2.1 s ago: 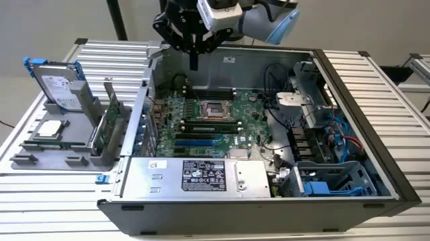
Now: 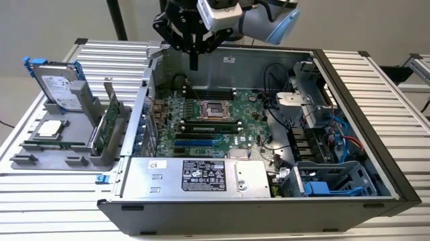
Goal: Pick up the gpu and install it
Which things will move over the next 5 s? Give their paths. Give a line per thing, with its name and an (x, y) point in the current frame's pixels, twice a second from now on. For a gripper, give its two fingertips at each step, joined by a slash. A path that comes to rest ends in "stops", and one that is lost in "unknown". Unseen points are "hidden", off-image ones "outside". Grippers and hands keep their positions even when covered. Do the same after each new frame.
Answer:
gripper: (193, 69)/(193, 69) (190, 68)/(190, 68) (186, 68)/(186, 68) (182, 68)/(182, 68) (178, 68)/(178, 68) (174, 68)/(174, 68) (170, 68)/(170, 68) (165, 68)/(165, 68) (160, 68)/(160, 68) (156, 68)/(156, 68) (151, 67)/(151, 67)

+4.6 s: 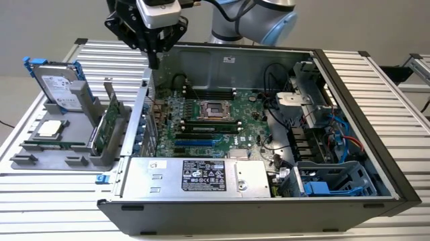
gripper: (155, 68)/(155, 68) (150, 67)/(150, 67) (145, 67)/(145, 67) (141, 67)/(141, 67) (136, 67)/(136, 67) (131, 67)/(131, 67) (125, 67)/(125, 67) (119, 67)/(119, 67) (114, 66)/(114, 66) (108, 66)/(108, 66) (103, 66)/(103, 66)

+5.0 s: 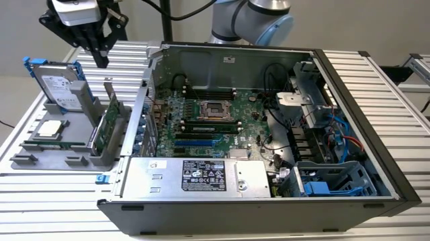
gripper: (103, 66)/(103, 66) (97, 66)/(97, 66) (91, 66)/(91, 66) (86, 66)/(86, 66) (82, 66)/(82, 66) (79, 65)/(79, 65) (76, 65)/(76, 65) (74, 65)/(74, 65) (74, 65)/(74, 65) (74, 65)/(74, 65) (95, 61)/(46, 58)

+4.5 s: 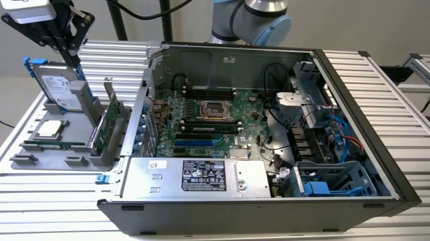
gripper: (74, 65)/(74, 65) (95, 61)/(46, 58) (95, 61)/(46, 58) (95, 61)/(46, 58) (95, 61)/(46, 58) stops

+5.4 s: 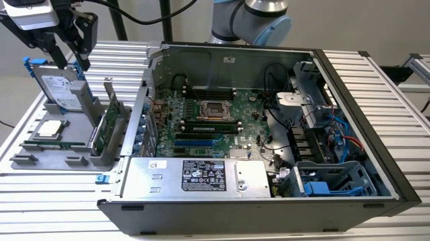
gripper: (96, 64)/(47, 61) (96, 65)/(47, 62) (96, 66)/(48, 63) (96, 67)/(48, 64) (97, 68)/(48, 65) (97, 69)/(49, 66) (98, 71)/(50, 68) (99, 73)/(52, 70) (101, 75)/(53, 71) (101, 76)/(54, 73) (102, 78)/(55, 74)

